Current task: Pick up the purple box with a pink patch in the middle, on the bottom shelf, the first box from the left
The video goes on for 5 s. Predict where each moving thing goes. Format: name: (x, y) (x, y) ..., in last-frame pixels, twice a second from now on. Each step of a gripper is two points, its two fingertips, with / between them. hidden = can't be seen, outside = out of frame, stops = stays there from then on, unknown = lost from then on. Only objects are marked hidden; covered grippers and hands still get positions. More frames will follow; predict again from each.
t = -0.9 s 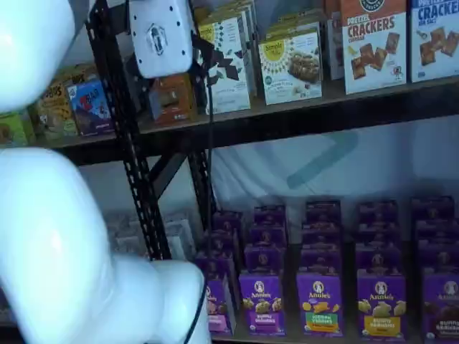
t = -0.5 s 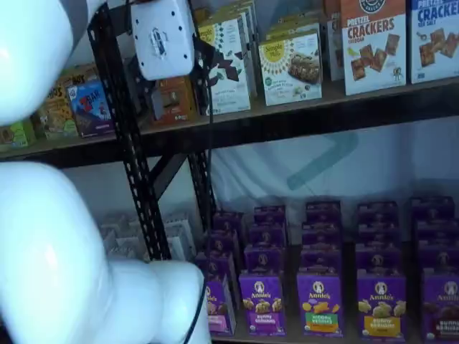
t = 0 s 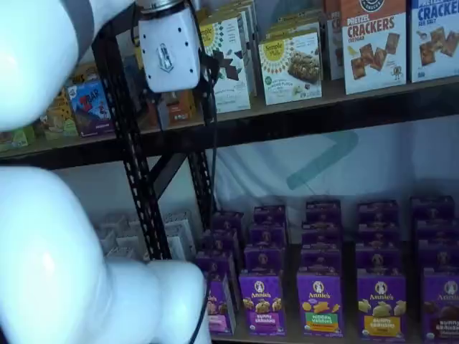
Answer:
gripper: (166, 123)/(206, 119) (173, 141)/(212, 138) (179, 166)/(216, 165) (184, 198)/(219, 199) (190, 225)/(224, 226) (193, 245)/(226, 246) (197, 267)/(229, 269) (197, 291)/(228, 294) (197, 304)/(226, 308) (198, 313)/(227, 316) (202, 311)/(230, 312)

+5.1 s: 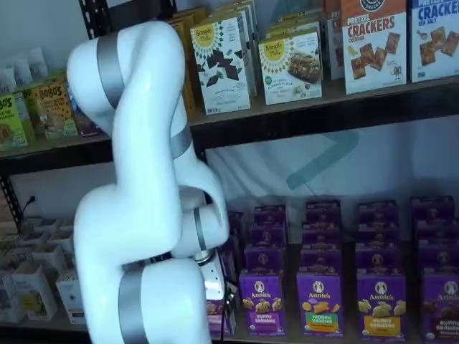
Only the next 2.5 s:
gripper: (202, 309)/(229, 310) (198, 303)/(224, 304) (199, 295)/(224, 296) (206, 289)/(231, 290) (208, 283)/(232, 284) (209, 277)/(233, 279)

